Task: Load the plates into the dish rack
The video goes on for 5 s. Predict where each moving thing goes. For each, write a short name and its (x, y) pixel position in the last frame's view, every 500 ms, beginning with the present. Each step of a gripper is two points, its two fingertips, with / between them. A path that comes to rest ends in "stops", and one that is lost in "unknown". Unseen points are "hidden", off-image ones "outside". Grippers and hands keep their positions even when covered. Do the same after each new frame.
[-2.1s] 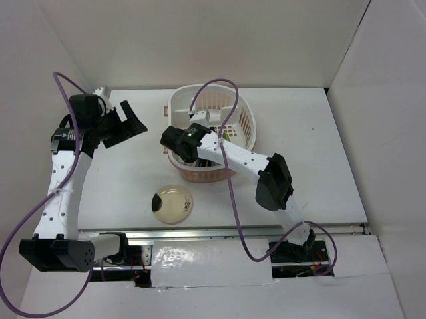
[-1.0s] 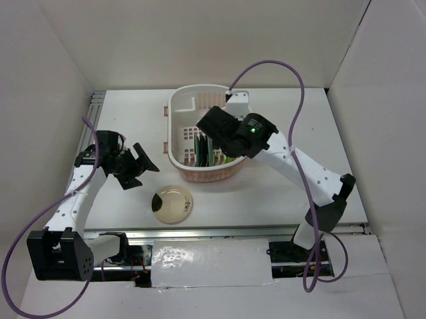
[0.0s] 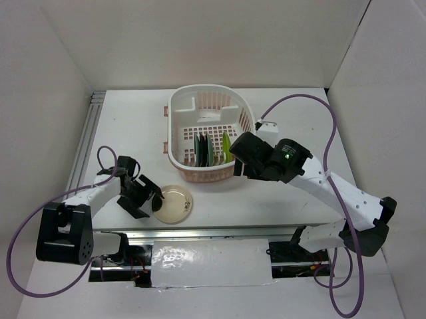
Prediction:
cream plate with dark patch: (172, 204) (175, 200) (171, 191) (164, 186) (148, 165) (149, 118) (180, 124) (192, 121) (224, 105) (232, 126) (219, 134)
robot's left gripper: (148, 215)/(162, 198) (156, 209)/(161, 202) (155, 200)/(155, 200) (149, 190)/(149, 190) (128, 179)/(128, 179) (128, 121)/(128, 121) (161, 129)/(161, 129) (164, 127)/(164, 127) (136, 130)/(155, 122) (122, 137)/(142, 126) (120, 139)/(141, 128)
robot's right gripper: (240, 168)/(263, 171) (245, 167)/(267, 171) (245, 168)/(267, 172) (237, 173)/(258, 178) (241, 168)/(261, 173) (237, 160)/(257, 164) (205, 135)/(224, 138) (203, 133)/(203, 133) (244, 108)/(245, 108) (244, 121)/(244, 121) (234, 131)/(235, 131)

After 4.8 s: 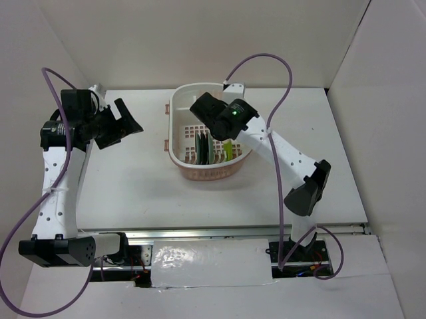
cream plate with dark patch: (220, 131) (218, 138) (217, 143) (217, 146) stops
robot's right gripper: (235, 128)/(235, 128) (231, 138)/(232, 138) (230, 147)/(231, 147) (230, 151)/(230, 151) (229, 152)/(230, 152) (229, 152)/(229, 152) (227, 155)/(227, 155) (222, 155)/(227, 155) (220, 155)/(226, 155) (214, 145)/(223, 145) (210, 127)/(228, 128)

